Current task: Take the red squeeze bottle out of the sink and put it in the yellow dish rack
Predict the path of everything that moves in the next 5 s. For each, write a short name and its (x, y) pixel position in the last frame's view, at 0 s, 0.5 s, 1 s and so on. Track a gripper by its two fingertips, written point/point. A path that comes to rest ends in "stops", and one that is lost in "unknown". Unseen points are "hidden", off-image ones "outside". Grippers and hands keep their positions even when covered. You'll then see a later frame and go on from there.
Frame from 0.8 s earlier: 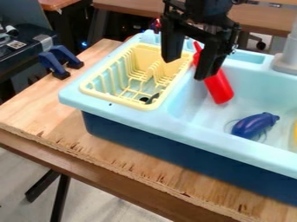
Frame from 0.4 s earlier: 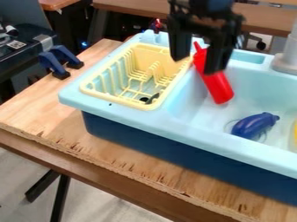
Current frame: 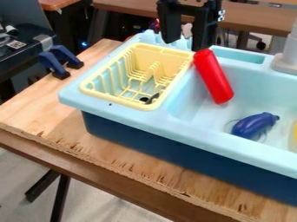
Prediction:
red squeeze bottle: (213, 75) (213, 75) (213, 75) (213, 75) (213, 75) (213, 75) (215, 76) (215, 76) (214, 73) (208, 62) (187, 32)
black robot gripper: (170, 42)/(200, 51) (167, 44)/(195, 51) (170, 47)/(198, 52) (176, 46)/(205, 49) (177, 49)/(205, 52) (182, 50)/(199, 52) (188, 50)/(196, 51) (189, 50)/(195, 51) (197, 45)/(203, 45) (199, 31)/(204, 32) (181, 7)/(187, 7)

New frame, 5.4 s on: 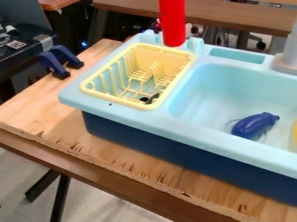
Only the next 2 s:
red squeeze bottle: (172, 15) (165, 29) (166, 38) (167, 46) (168, 55)

